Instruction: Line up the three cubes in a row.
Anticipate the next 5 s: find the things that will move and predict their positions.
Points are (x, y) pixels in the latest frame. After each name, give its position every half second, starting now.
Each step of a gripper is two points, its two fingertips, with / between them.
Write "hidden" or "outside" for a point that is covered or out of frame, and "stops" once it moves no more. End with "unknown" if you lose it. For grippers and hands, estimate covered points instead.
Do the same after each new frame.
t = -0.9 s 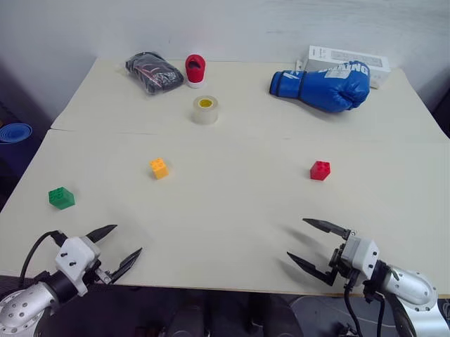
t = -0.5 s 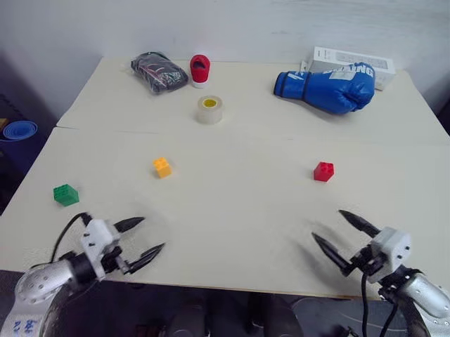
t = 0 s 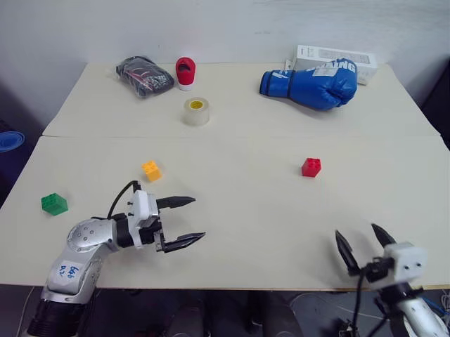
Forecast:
red toy block: (311, 167) (315, 168) (303, 164) (259, 222) (258, 219) (261, 219) (262, 220) (263, 220) (265, 220) (263, 220) (262, 219)
green toy block: (54, 204) (56, 203) (56, 203) (56, 203) (55, 203) (60, 200) (59, 199) (60, 197) (98, 166) (148, 187) (199, 208)
yellow-orange toy block: (151, 171) (154, 170) (153, 170) (153, 170) (153, 170) (157, 169) (157, 169) (159, 168) (162, 168) (160, 168) (158, 168)
left gripper: (196, 200)/(206, 233) (196, 202)/(207, 234) (195, 203)/(207, 235) (193, 204)/(204, 237) (137, 209)/(157, 234) (7, 267)/(35, 257) (25, 204)/(60, 189) (46, 200)/(66, 193) (86, 162)/(104, 167) (142, 181)/(153, 190) (198, 200)/(201, 214)
right gripper: (372, 223)/(335, 230) (337, 173)/(309, 176) (311, 163)/(297, 166) (262, 212)/(259, 229) (264, 193)/(265, 228) (288, 193)/(279, 232) (278, 195)/(271, 234) (281, 207)/(274, 245) (297, 208)/(289, 245) (304, 206)/(294, 245) (311, 205)/(298, 244)

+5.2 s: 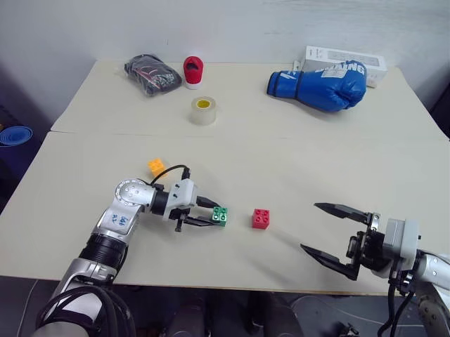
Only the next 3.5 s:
yellow-orange toy block: (157, 168) (158, 168) (157, 169) (163, 167) (159, 173) (158, 185) (168, 212) (165, 214)
left gripper: (221, 207)/(221, 223) (199, 202)/(201, 226) (121, 196)/(140, 216) (116, 156)/(141, 172) (137, 163)/(152, 178) (157, 176)/(164, 190) (168, 200)/(168, 219) (143, 201)/(143, 230)
right gripper: (314, 204)/(300, 244) (312, 198)/(299, 239) (308, 197)/(296, 235) (289, 191)/(277, 227) (300, 207)/(287, 243) (309, 220)/(296, 257) (308, 217)/(299, 255) (317, 201)/(313, 244)

